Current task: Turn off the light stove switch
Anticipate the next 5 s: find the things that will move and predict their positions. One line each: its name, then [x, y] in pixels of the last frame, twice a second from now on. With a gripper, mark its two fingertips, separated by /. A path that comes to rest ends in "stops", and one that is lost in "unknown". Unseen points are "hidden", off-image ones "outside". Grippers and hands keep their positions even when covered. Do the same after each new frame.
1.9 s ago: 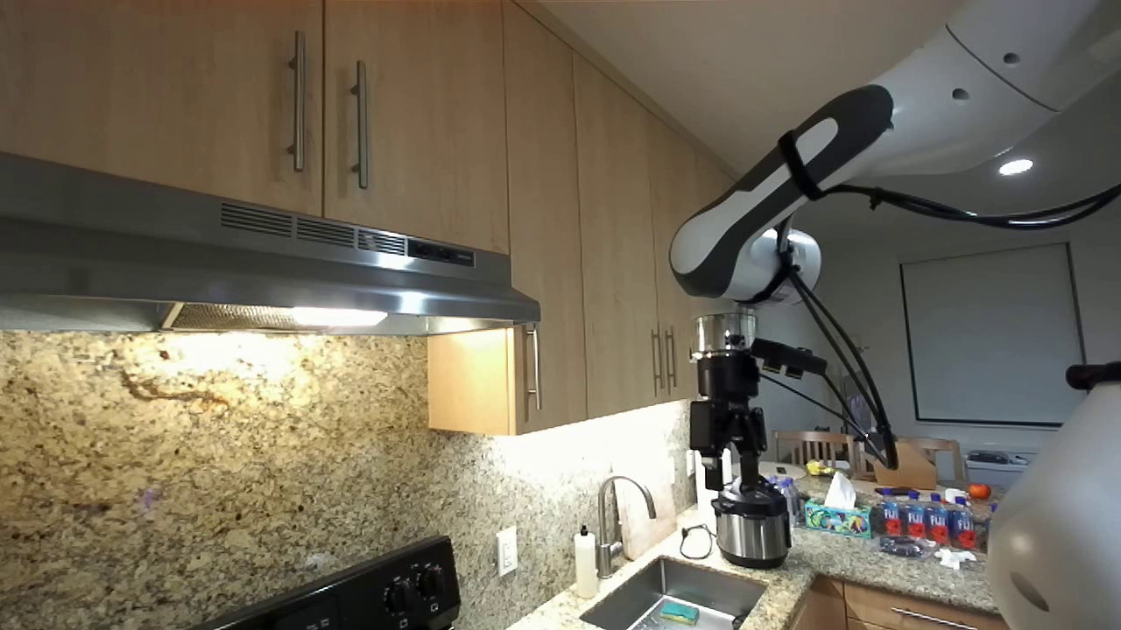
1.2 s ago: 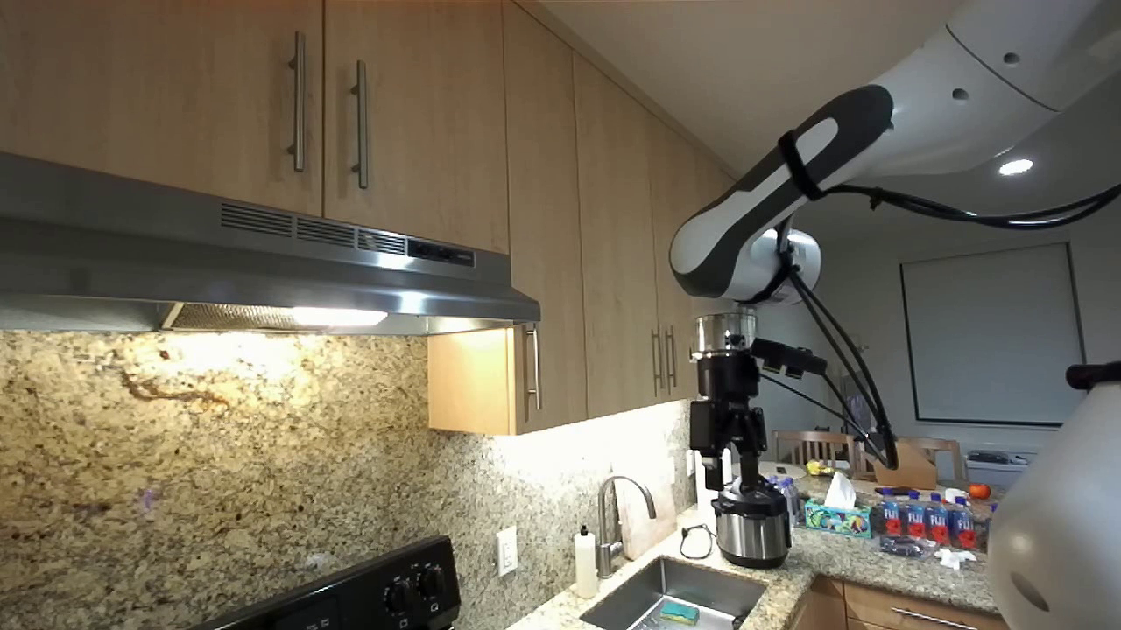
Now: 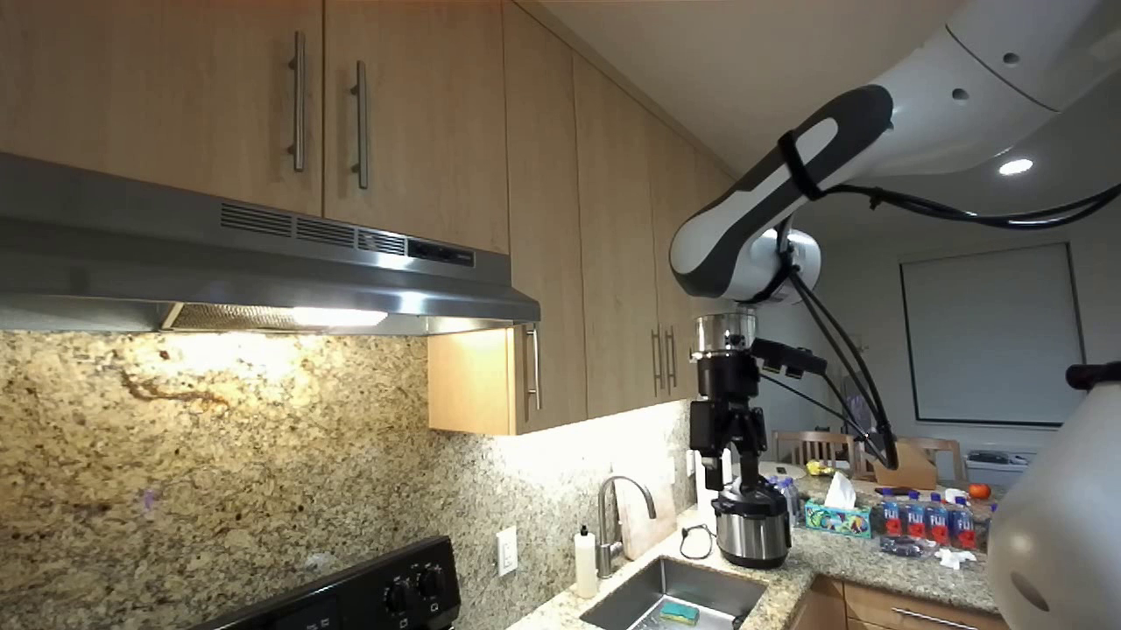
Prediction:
gripper: [751, 487]/[716, 491] [751, 487]/[716, 491] [746, 477]/[711, 481] [739, 443]/[703, 446] [739, 444]/[703, 447] [739, 444]/[703, 447] [739, 444]/[703, 447] [739, 444]/[703, 447] [738, 442]/[702, 445] [684, 397]/[652, 403] [644, 315]/[612, 317]

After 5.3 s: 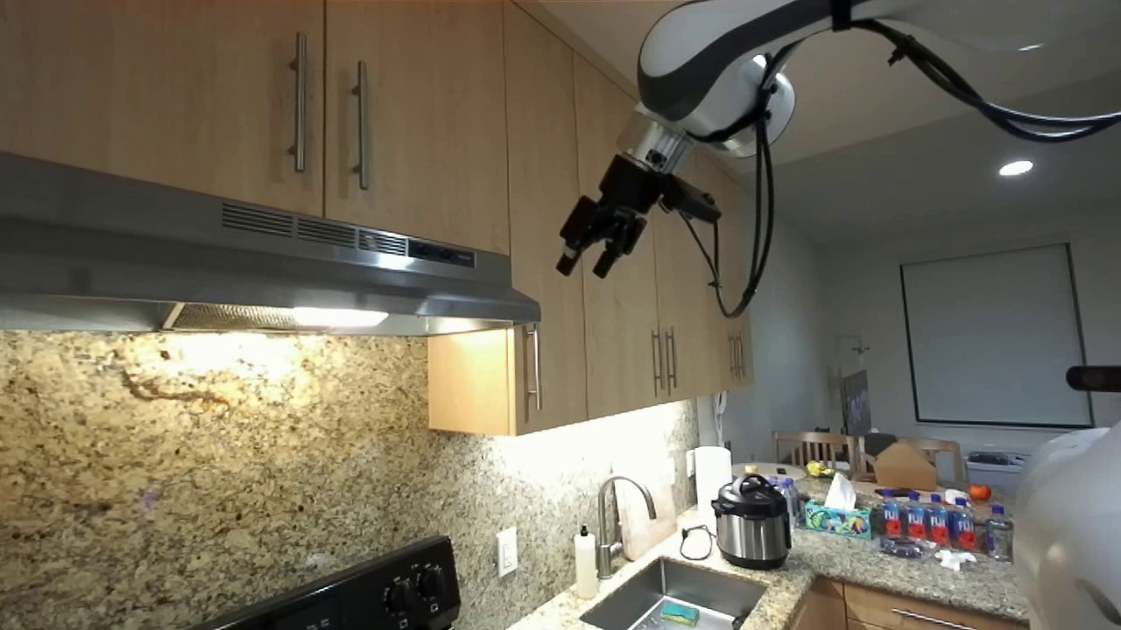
gripper: [598, 277]/[564, 274] [583, 266]/[549, 261] [558, 238]/[523, 233] [517, 215]/[481, 211] [509, 223]/[472, 221] [504, 246]/[467, 246] [494, 247]/[456, 248] stops

